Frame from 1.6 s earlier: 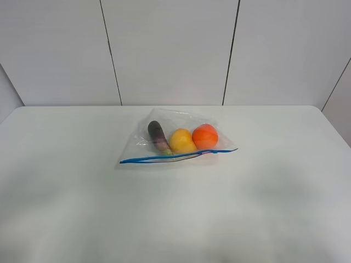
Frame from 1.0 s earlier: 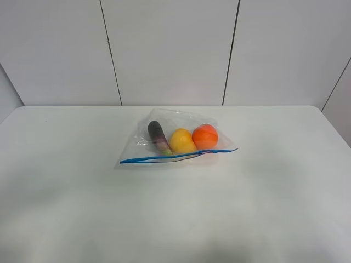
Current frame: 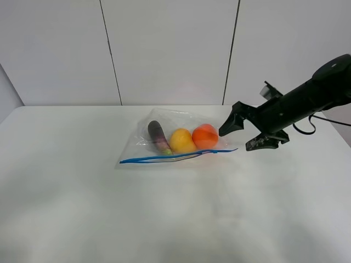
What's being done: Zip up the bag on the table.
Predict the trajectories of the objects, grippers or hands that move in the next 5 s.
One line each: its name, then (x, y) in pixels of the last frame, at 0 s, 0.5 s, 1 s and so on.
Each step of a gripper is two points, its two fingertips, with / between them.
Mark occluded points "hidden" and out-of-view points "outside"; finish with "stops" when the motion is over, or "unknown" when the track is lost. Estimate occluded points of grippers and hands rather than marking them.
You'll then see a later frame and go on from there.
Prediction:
right gripper: (220, 135)/(246, 148) (218, 141)/(242, 154) (217, 147)/(237, 159) (220, 144)/(237, 158) (223, 140)/(237, 155) (224, 145)/(232, 153) (226, 147)/(230, 151) (225, 145)/(230, 151) (224, 143)/(231, 150) (225, 143)/(230, 148) (225, 143)/(227, 146)

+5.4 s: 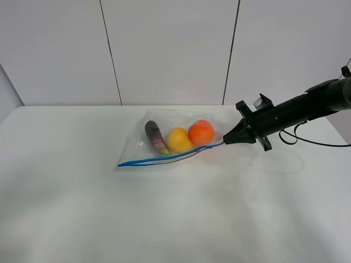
clear zip bag with blue zipper and produce: (172, 139) (163, 140) (159, 140) stops
left gripper: outside outside outside outside outside outside (85, 137)/(60, 114) (162, 153)/(140, 125) (192, 154)/(172, 127) (198, 152)/(181, 130) (193, 146)/(185, 136)
right gripper: (223, 141)/(225, 143) (211, 137)/(213, 139) (205, 135)/(207, 137) stops

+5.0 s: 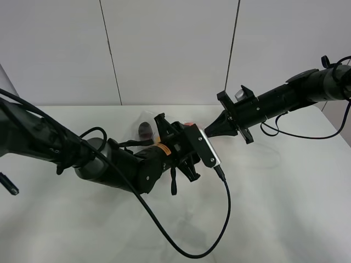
clear zip bag with blue zipper and produce: (158, 140) (158, 139) (157, 139) (155, 138) (155, 136) (154, 133) stops
left gripper: (193, 146)/(185, 136) (190, 142)/(189, 141) (186, 143)/(184, 141) (171, 143)/(169, 142) (149, 141)/(147, 140) (127, 139)/(125, 138) (113, 137)/(111, 135) (108, 136)/(106, 134) (105, 142)/(96, 133) (93, 146)/(72, 129) (87, 141)/(66, 127)

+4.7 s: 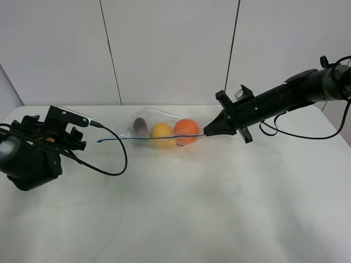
clear zip bag with blue zipper and produce: (154, 131) (154, 131) (154, 131) (154, 131) (154, 131) (154, 131) (154, 131) (154, 132) (159, 136) (161, 139) (161, 139)
left gripper: (85, 145)/(59, 126) (88, 138)/(71, 127) (85, 132)/(66, 129) (69, 140)/(33, 139) (50, 159)/(13, 157) (25, 188)/(0, 185) outside outside outside outside outside
right gripper: (204, 133)/(206, 135) (204, 132)/(205, 135) (203, 132)/(205, 135) (203, 132)/(205, 135) (203, 132)/(205, 135) (203, 132)/(205, 135) (203, 132)/(205, 135) (202, 130)/(207, 136) (208, 126)/(228, 137) (241, 121)/(272, 127) (276, 135)/(316, 135)

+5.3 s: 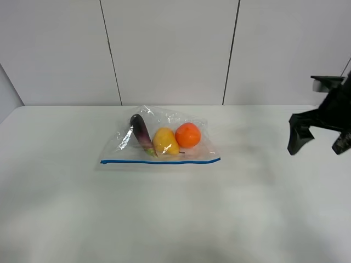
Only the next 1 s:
right gripper: (291, 154)/(336, 153) (323, 237)/(350, 239) outside

